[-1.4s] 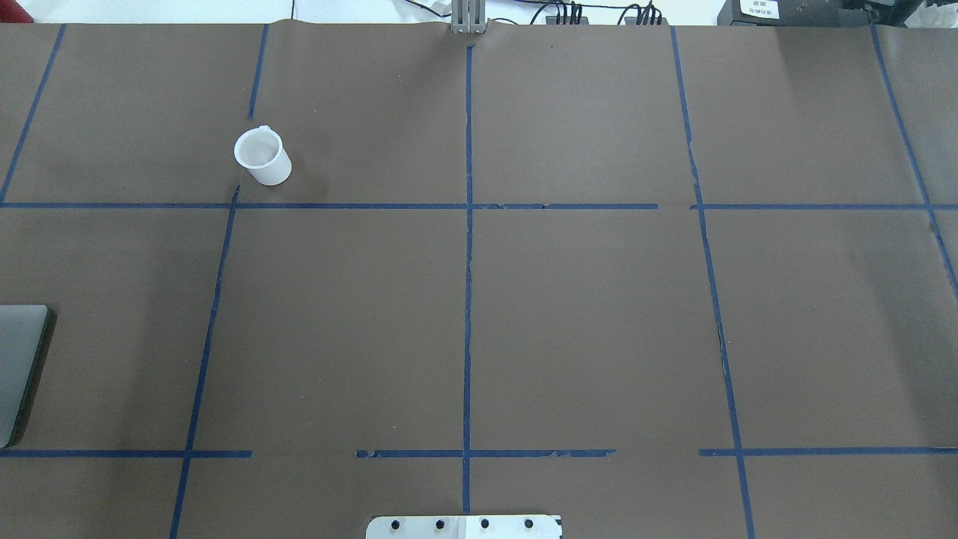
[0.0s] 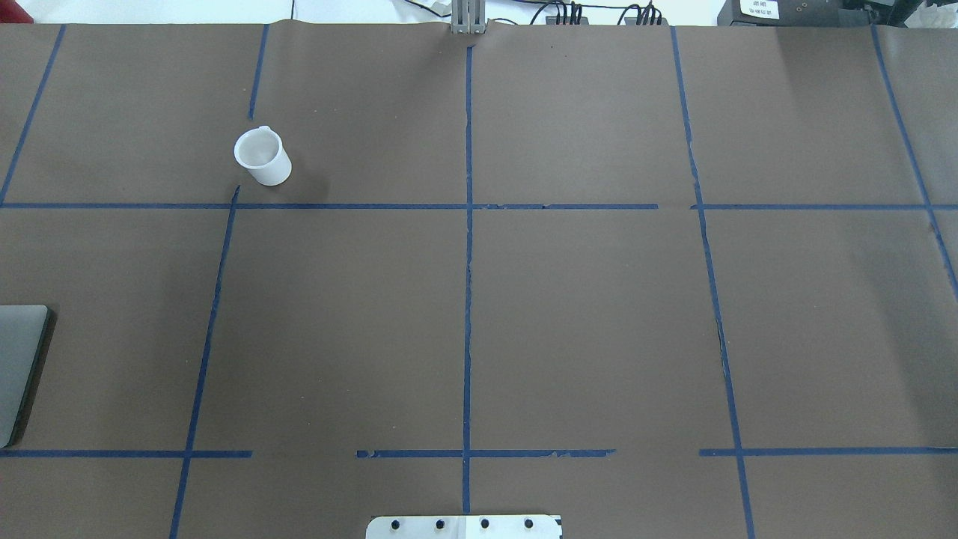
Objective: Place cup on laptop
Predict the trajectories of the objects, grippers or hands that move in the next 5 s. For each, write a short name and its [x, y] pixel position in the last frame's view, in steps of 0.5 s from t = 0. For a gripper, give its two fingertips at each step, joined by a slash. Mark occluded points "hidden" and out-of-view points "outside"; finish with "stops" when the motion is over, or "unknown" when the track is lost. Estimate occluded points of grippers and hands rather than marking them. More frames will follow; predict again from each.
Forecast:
white cup with handle: [262, 156] [262, 156] [262, 156] [262, 156] [262, 156] [261, 158] [259, 167] [255, 166] [207, 135] hidden hidden
robot's left gripper: outside [91, 103]/[145, 109] [185, 99]/[238, 100] [226, 121]/[276, 120] [240, 145]/[289, 143] [246, 153]/[290, 152] [257, 156]/[282, 156] [265, 152]/[273, 151] [232, 119]/[241, 118] [102, 110]/[113, 111] outside

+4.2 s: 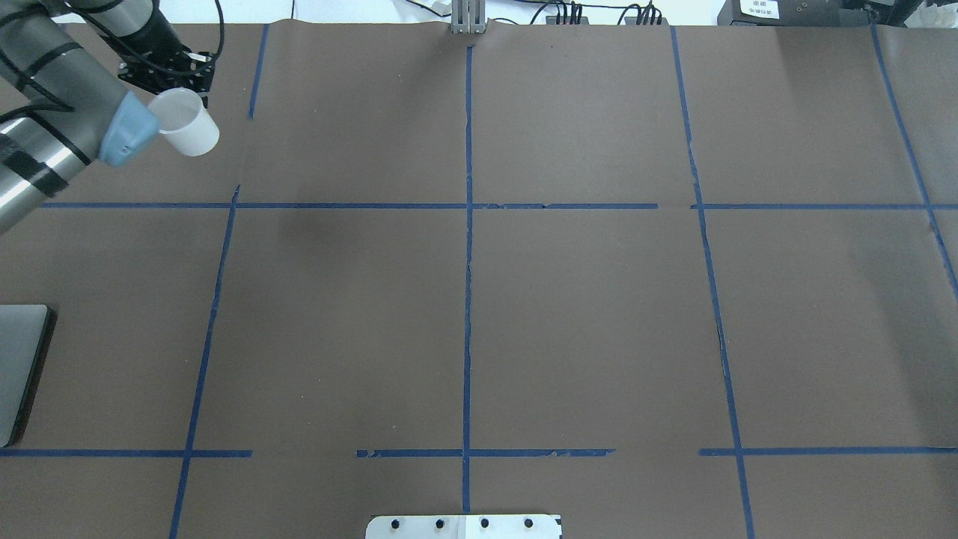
robot's left gripper: [196, 108]/[205, 108] [42, 131]/[53, 132] outside outside outside outside outside outside outside outside outside

